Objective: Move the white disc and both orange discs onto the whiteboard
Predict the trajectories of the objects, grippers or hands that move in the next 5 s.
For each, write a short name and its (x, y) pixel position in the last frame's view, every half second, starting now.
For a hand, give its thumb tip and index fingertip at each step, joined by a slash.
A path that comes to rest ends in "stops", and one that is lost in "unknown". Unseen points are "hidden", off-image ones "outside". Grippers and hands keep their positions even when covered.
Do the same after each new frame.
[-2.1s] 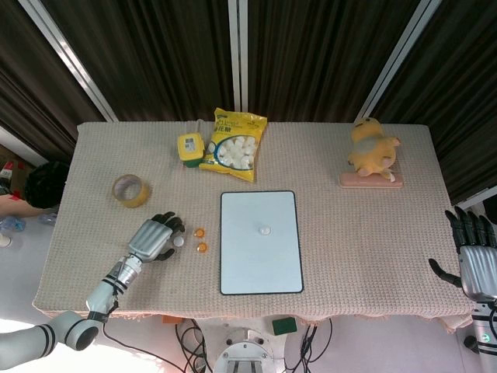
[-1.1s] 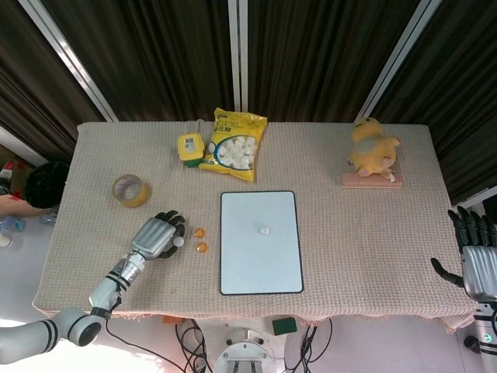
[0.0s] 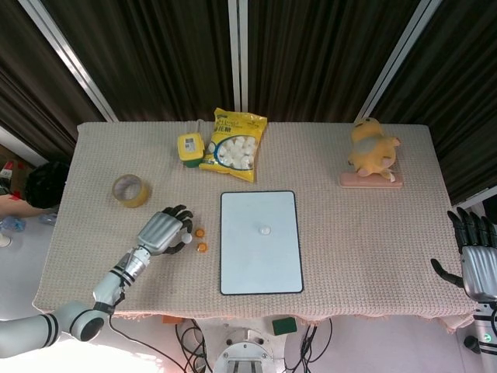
white disc: (186, 238) (229, 235) (248, 231) (253, 231) stops
left robot hand: (183, 243)/(189, 232) (225, 240)/(232, 229) (245, 236)/(252, 225) (249, 236)/(255, 225) (252, 235)/(257, 224) (252, 235)/(257, 224) (251, 236)/(256, 225) (252, 236)/(259, 225) (250, 239)/(268, 212) (213, 241)/(225, 213) (191, 243)/(200, 220)

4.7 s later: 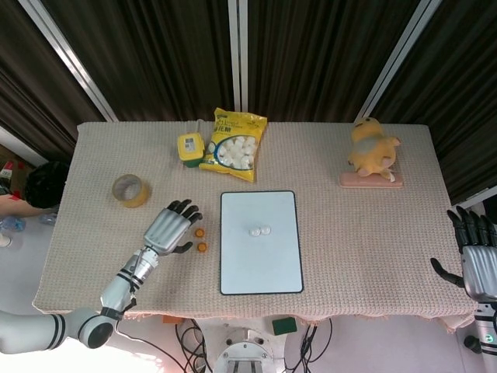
orange disc: (199, 232) (199, 232) (199, 232) (199, 232) (200, 231) (219, 235) (254, 248) (266, 248) (270, 244) stops
left robot hand: (191, 244)/(201, 218) (190, 242)/(199, 221) (195, 239)/(203, 222) (197, 238)/(203, 225) (198, 237)/(203, 225) (216, 241)/(223, 230) (250, 253)/(259, 243) (262, 252)/(272, 242) (266, 249)/(278, 237) (260, 250)/(273, 235) (232, 253)/(243, 239)
right robot hand: (432, 260)/(448, 211) (435, 260)/(452, 211) (436, 260)/(453, 211) (435, 260)/(452, 211) (435, 260)/(452, 211) (434, 260)/(451, 211) (438, 261)/(456, 213) stops

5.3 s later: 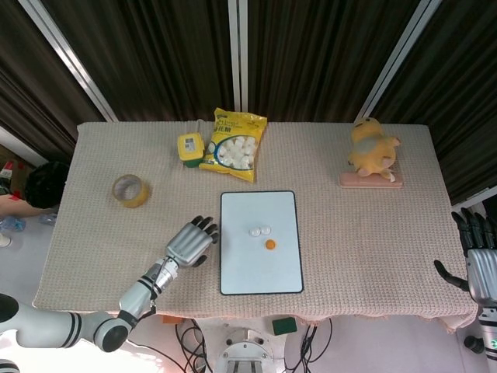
orange disc: hidden (202, 247) (202, 247) (202, 247) (211, 246) (235, 249) (254, 250) (259, 248) stops
left robot hand: (206, 257)/(214, 242) (201, 254)/(209, 237) (199, 253)/(205, 238) (200, 253)/(205, 240) (208, 252)/(214, 239) (232, 254)/(239, 242) (250, 254)/(258, 243) (255, 252)/(263, 242) (256, 252)/(264, 241) (257, 251)/(264, 240) (256, 252)/(267, 238)

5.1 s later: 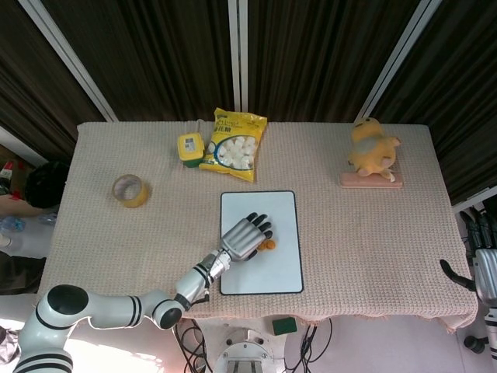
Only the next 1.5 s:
left robot hand: (256, 252)/(268, 238) (240, 247)/(253, 229) (182, 246)/(187, 214) (131, 256)/(124, 210)

